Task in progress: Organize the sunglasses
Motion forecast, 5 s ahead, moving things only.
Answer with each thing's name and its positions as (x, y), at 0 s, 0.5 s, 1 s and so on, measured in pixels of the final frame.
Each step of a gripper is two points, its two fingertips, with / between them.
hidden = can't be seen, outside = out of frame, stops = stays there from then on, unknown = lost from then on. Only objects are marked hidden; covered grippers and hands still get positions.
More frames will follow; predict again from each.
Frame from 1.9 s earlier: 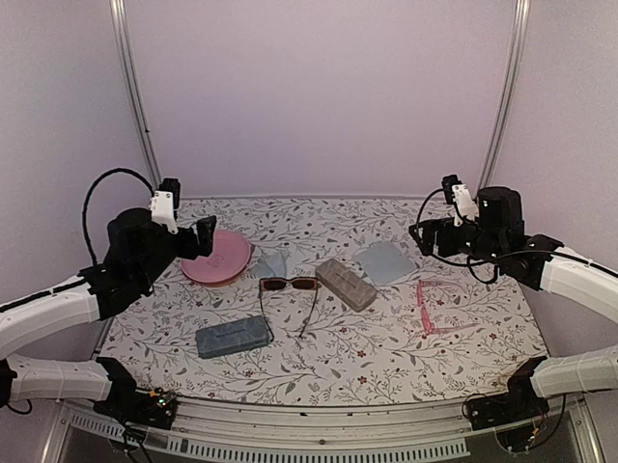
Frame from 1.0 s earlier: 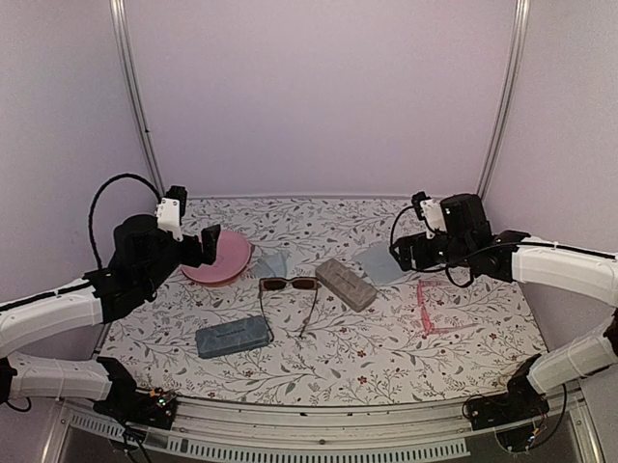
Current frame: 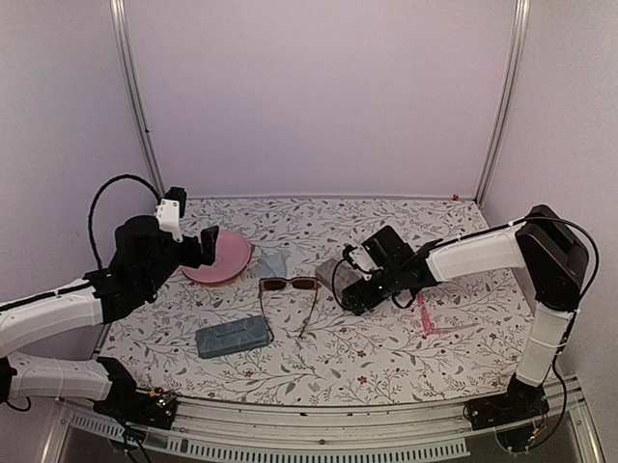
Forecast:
grey glasses case with green lining: (346, 285) (346, 284) (345, 255) (316, 252) (301, 256) (297, 260) (295, 263) (295, 264) (298, 269) (303, 275) (304, 286)
robot's left gripper: (179, 223)/(218, 229) (180, 224)/(218, 230) (205, 224)/(239, 239) (254, 236)/(269, 267) (273, 248)/(275, 283) (282, 245)/(278, 277) (284, 249)/(280, 274) (284, 251)/(281, 274) (286, 256)/(283, 279) (289, 259)/(286, 281) (288, 267)/(285, 292)
robot's right gripper: (343, 304)/(371, 286) (349, 301)/(368, 288) (353, 281)/(372, 268) (339, 280)/(347, 262) (329, 287)/(330, 265) (324, 292)/(324, 269) (324, 294)/(323, 271) (323, 295)/(322, 272) (317, 297)/(317, 265) (301, 291)/(302, 266) (302, 291)/(303, 272)

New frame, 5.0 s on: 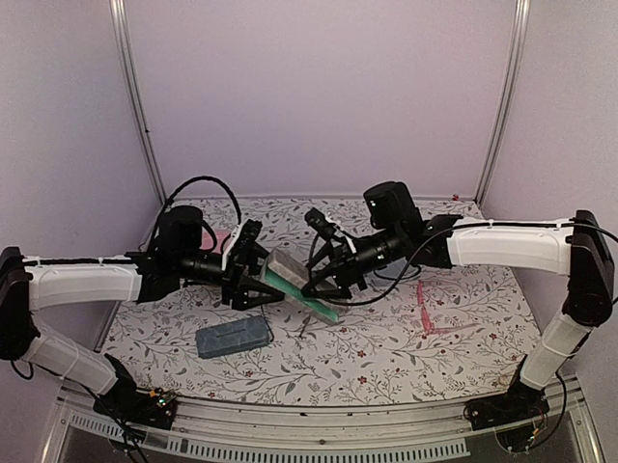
grey glasses case with green lining: (304, 287) (306, 300) (305, 303) (307, 303) (310, 300) (313, 299) (329, 308) (354, 317) stops
robot's left gripper: (288, 270)/(284, 296) (291, 287)/(284, 318) (283, 300)/(278, 330) (284, 294)/(281, 323) (290, 295)/(287, 321) (293, 297)/(290, 322) (292, 287)/(290, 322) (270, 267)/(277, 305) (266, 262)/(277, 299) (256, 256)/(274, 289) (241, 258)/(266, 284)
robot's right gripper: (303, 291)/(303, 274) (315, 290)/(310, 284) (321, 281)/(322, 279) (332, 283)/(336, 262) (332, 294)/(336, 281) (335, 292)/(337, 284) (351, 299)/(353, 293) (373, 306)/(376, 301) (374, 306)/(377, 299) (367, 308)/(372, 296) (359, 303)/(369, 280)

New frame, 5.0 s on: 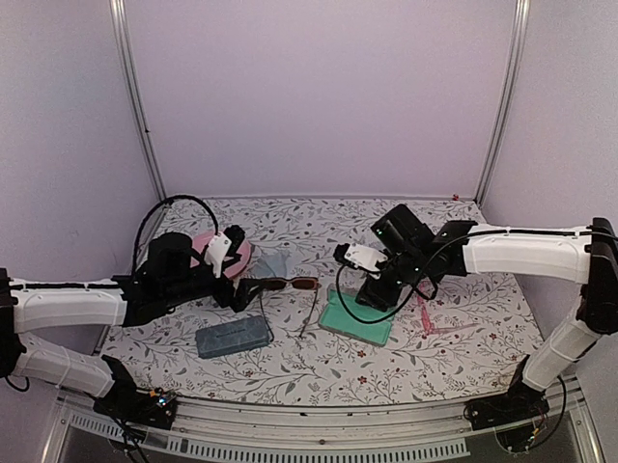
light blue cleaning cloth: (384, 262) (384, 262) (384, 262) (384, 262) (355, 273) (298, 294) (273, 317) (305, 343) (337, 369) (350, 379) (354, 379)
robot's left gripper: (240, 258)/(266, 283) (232, 259)/(262, 276) (220, 253)/(251, 266) (233, 256)/(263, 275) (249, 258)/(277, 278) (232, 237)/(263, 254) (203, 228)/(237, 237) (241, 274)/(266, 291) (296, 327)/(305, 345) (335, 338)/(340, 353) (343, 347)/(346, 359)
robot's right gripper: (358, 301)/(369, 277) (391, 251)/(409, 245) (406, 264)/(419, 263) (405, 263)/(412, 262) (407, 263)/(408, 263) (349, 221)/(349, 221) (316, 315)/(316, 315) (355, 347)/(355, 346) (366, 353)/(367, 352) (382, 360)/(383, 359) (388, 360)/(389, 360)

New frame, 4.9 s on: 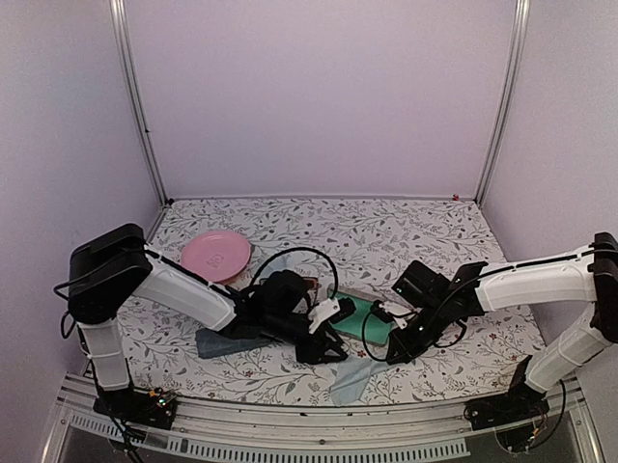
light blue cleaning cloth: (353, 379) (354, 379) (354, 379) (354, 379) (351, 370) (343, 353) (335, 352) (332, 387) (331, 379) (332, 371) (332, 373)
robot's left gripper: (342, 345)/(346, 358) (346, 353)/(348, 363) (348, 354)/(349, 363) (346, 362)/(347, 366) (339, 362)/(339, 362) (334, 330)/(334, 330) (319, 341)/(319, 341) (304, 375)/(304, 375) (302, 359)/(302, 359) (306, 346)/(306, 346) (311, 353)/(311, 353)
robot's right gripper: (388, 361)/(389, 360) (388, 361)/(390, 360) (388, 360)/(390, 359) (386, 360)/(388, 359) (382, 356)/(384, 355) (365, 337)/(367, 335) (356, 344)/(357, 342) (353, 369)/(354, 368) (357, 358)/(357, 357) (355, 341)/(356, 340) (357, 355)/(359, 354)

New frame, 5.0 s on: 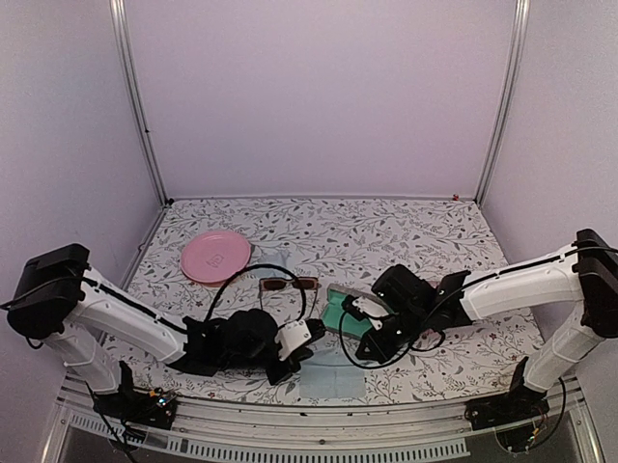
light blue cleaning cloth: (332, 373) (331, 380) (331, 383) stops
robot's left gripper: (310, 354)/(310, 354) (309, 370)/(309, 370) (308, 376)/(308, 376) (309, 381)/(309, 381) (308, 384)/(308, 385) (308, 386)/(311, 395) (301, 388)/(306, 406) (296, 356)/(305, 378) (300, 363)/(307, 381) (306, 369)/(309, 380) (306, 372)/(308, 378)
robot's right gripper: (357, 357)/(359, 355) (355, 370)/(357, 368) (355, 374)/(356, 372) (356, 378)/(357, 376) (357, 382)/(359, 380) (355, 390)/(360, 385) (354, 381)/(362, 374) (356, 367)/(368, 360) (357, 374)/(367, 368) (355, 375)/(364, 370) (355, 375)/(363, 370)

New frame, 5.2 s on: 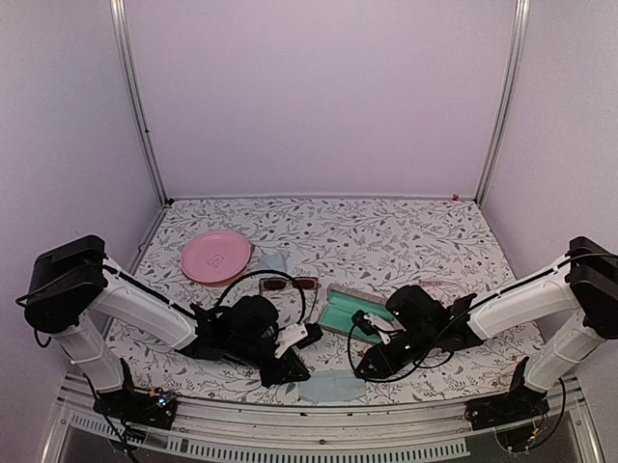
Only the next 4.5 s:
light blue cleaning cloth: (331, 386) (331, 386) (331, 386) (331, 384) (335, 372) (344, 346) (348, 332) (350, 327) stops
robot's left gripper: (306, 373)/(308, 377) (306, 375)/(307, 376) (306, 375)/(306, 375) (306, 374)/(306, 374) (307, 370)/(307, 370) (328, 328)/(328, 328) (331, 313)/(331, 313) stops
robot's right gripper: (356, 374)/(363, 370) (360, 369)/(368, 365) (354, 372)/(359, 369) (357, 372)/(358, 371) (360, 363)/(360, 363) (373, 342)/(373, 341) (376, 326)/(376, 326) (379, 320)/(379, 320) (381, 316)/(381, 316) (381, 315)/(382, 315)

